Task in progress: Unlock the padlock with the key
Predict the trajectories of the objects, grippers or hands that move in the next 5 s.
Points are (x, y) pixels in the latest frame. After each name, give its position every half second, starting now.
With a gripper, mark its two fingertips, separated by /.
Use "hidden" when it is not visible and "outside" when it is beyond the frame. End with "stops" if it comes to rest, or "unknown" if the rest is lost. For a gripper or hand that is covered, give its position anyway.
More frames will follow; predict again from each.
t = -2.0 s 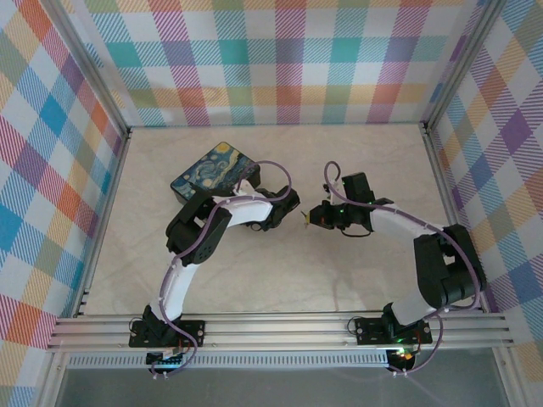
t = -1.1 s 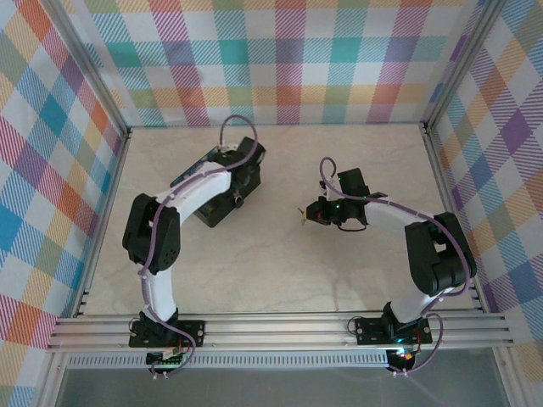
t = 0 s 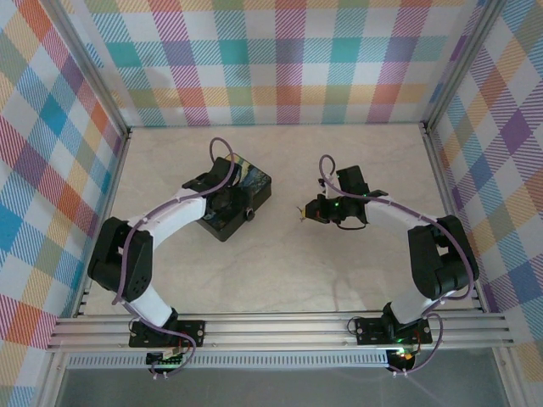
black tin box with Starry Night lid: (226, 196) (224, 202) (221, 199) (214, 195) (211, 192) (212, 190) (212, 188) (213, 190) (217, 198) (223, 210) (221, 219)
small dark padlock: (249, 214) hidden hidden hidden hidden hidden hidden hidden hidden hidden (224, 231)
small silver keys on a ring: (301, 213) (302, 213) (304, 214) (304, 216) (305, 219) (305, 221) (306, 222) (306, 222) (307, 223) (306, 221) (303, 224)
robot's left gripper: (224, 199)/(246, 199) (241, 216)/(264, 215) (227, 231)/(250, 226) (209, 230)/(232, 224) (214, 227)/(232, 221) (219, 220)/(231, 216) (222, 218)/(230, 215) (220, 221)/(227, 218) (221, 223)/(228, 221) (221, 227)/(229, 225) (219, 231)/(227, 228)
robot's right gripper: (303, 215)/(303, 215) (304, 214)/(304, 214) (306, 213)/(306, 213) (307, 216)/(307, 216) (307, 216)/(307, 216) (308, 222)/(308, 222) (309, 223)/(309, 223) (309, 222)/(309, 222) (309, 225)/(309, 225) (310, 222)/(310, 222) (305, 226)/(305, 226)

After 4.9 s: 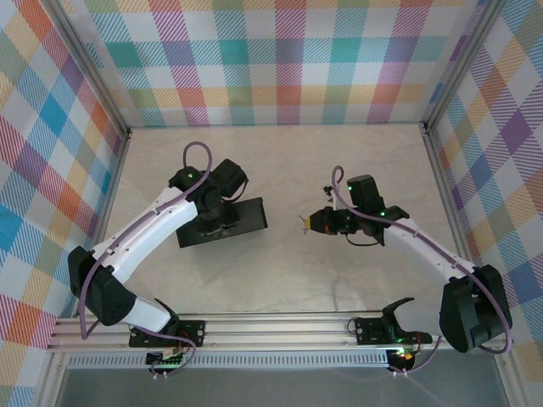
small dark padlock: (224, 231) (224, 231) (228, 223) (232, 216) (234, 209) stops
small silver keys on a ring: (304, 224) (300, 226) (299, 226) (297, 227) (292, 228) (273, 229) (257, 223) (248, 221) stops
robot's left gripper: (219, 231)/(226, 228) (221, 232)/(228, 229) (228, 235)/(236, 230) (228, 227)/(245, 220) (226, 210)/(244, 201) (220, 206)/(240, 196) (227, 205)/(244, 196) (228, 206)/(244, 199) (226, 206)/(245, 198) (226, 208)/(243, 200) (226, 209)/(241, 202)
robot's right gripper: (306, 225)/(306, 225) (302, 221)/(302, 221) (301, 219)/(301, 219) (300, 218)/(300, 218) (295, 227)/(295, 227) (274, 230)/(274, 230) (259, 221)/(259, 221) (249, 223)/(249, 223) (251, 223)/(251, 223) (247, 221)/(247, 221) (246, 220)/(246, 220)

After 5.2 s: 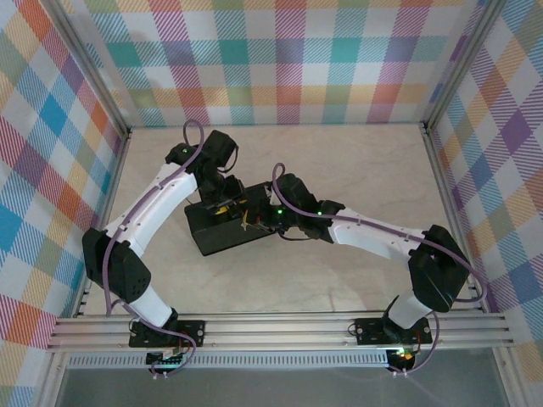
small dark padlock: (233, 209) (233, 209) (233, 209) (233, 208) (233, 206) (238, 206) (243, 205) (243, 205) stops
small silver keys on a ring: (244, 221) (243, 221) (243, 220) (245, 218) (246, 217) (255, 211) (265, 204) (267, 219) stops
robot's left gripper: (226, 209)/(241, 202) (226, 209)/(241, 202) (227, 209)/(242, 202) (222, 214)/(238, 206) (182, 199)/(198, 189) (187, 211)/(201, 201) (190, 199)/(205, 190) (224, 185)/(239, 201) (245, 185)/(248, 205) (256, 196)/(255, 215) (253, 197)/(252, 215)
robot's right gripper: (245, 220)/(245, 220) (245, 219)/(245, 219) (245, 218)/(245, 218) (248, 215)/(248, 215) (248, 215)/(248, 215) (258, 205)/(258, 205) (268, 199)/(268, 199) (271, 220)/(271, 220) (275, 223)/(275, 223) (272, 219)/(272, 219) (272, 219)/(272, 219)

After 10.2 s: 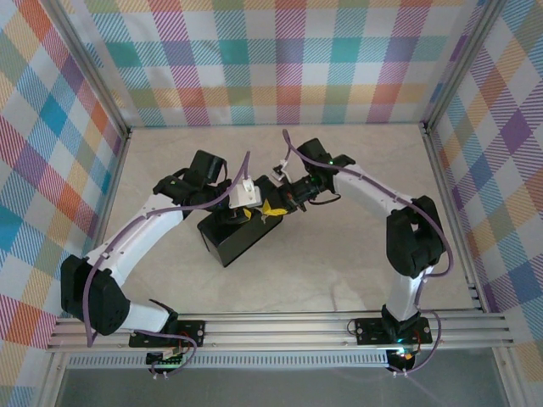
robot's right gripper: (264, 212)/(264, 212) (262, 209)/(262, 209) (260, 210)/(260, 210) (262, 208)/(262, 208) (259, 205)/(259, 205) (256, 202)/(256, 202) (253, 208)/(253, 208) (251, 209)/(254, 211) (276, 212)/(281, 213) (281, 208)/(284, 202) (267, 199)/(269, 192)

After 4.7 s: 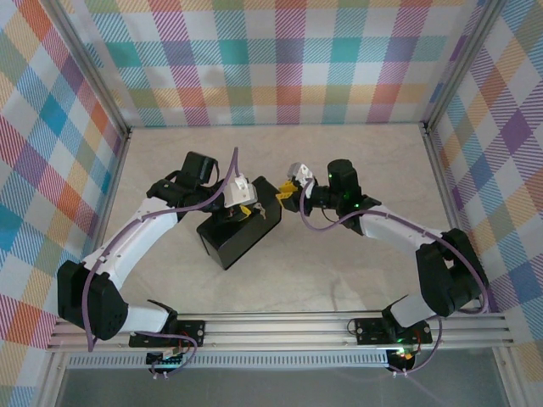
robot's left gripper: (247, 204)/(249, 211) (247, 205)/(249, 212) (247, 205)/(248, 212) (247, 205)/(248, 212) (247, 207)/(248, 213) (247, 204)/(249, 217) (242, 188)/(247, 203) (215, 169)/(229, 175) (205, 199)/(220, 203) (205, 203)/(220, 207) (203, 199)/(218, 202)
robot's right gripper: (276, 197)/(279, 191) (264, 203)/(266, 196) (259, 211)/(261, 204) (258, 210)/(259, 206) (259, 210)/(259, 210) (261, 215)/(261, 215) (266, 208)/(268, 205) (248, 212)/(253, 199) (249, 215)/(252, 199) (246, 209)/(247, 201) (246, 197)/(248, 190)

